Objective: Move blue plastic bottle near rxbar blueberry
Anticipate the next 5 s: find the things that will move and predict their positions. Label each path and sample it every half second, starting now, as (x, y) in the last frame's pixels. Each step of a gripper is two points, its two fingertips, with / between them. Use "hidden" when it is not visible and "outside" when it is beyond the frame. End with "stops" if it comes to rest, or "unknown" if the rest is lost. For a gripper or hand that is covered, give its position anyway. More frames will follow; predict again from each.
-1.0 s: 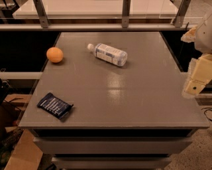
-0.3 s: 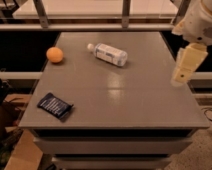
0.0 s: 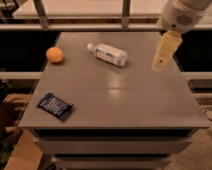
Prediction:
clear plastic bottle with blue-white label: (109, 54) (109, 54) (109, 54) (109, 54) (109, 54) (109, 54) (100, 58) (98, 58) (98, 57) (94, 56) (85, 61)
robot gripper: (156, 69)/(158, 24) (132, 57)/(139, 19) (121, 51)/(132, 17) (113, 52)/(132, 23) (102, 54)/(129, 31) (97, 60)/(119, 41) (96, 63)/(108, 54) (97, 64)/(106, 55) (96, 64)/(106, 54) (92, 63)/(102, 52) (84, 69)/(95, 57)

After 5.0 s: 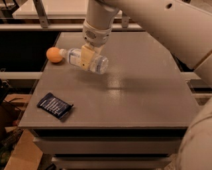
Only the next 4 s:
clear plastic bottle with blue-white label: (85, 61) (78, 66) (77, 73) (76, 81) (72, 88) (72, 88) (71, 87) (70, 88) (69, 92)
robot gripper: (84, 69)/(95, 57) (78, 75)/(88, 63) (77, 82)/(86, 69) (76, 91)/(85, 78) (72, 98)/(81, 84) (71, 98)/(81, 84) (71, 98)/(81, 84) (68, 99)/(81, 82) (60, 105)/(83, 75)

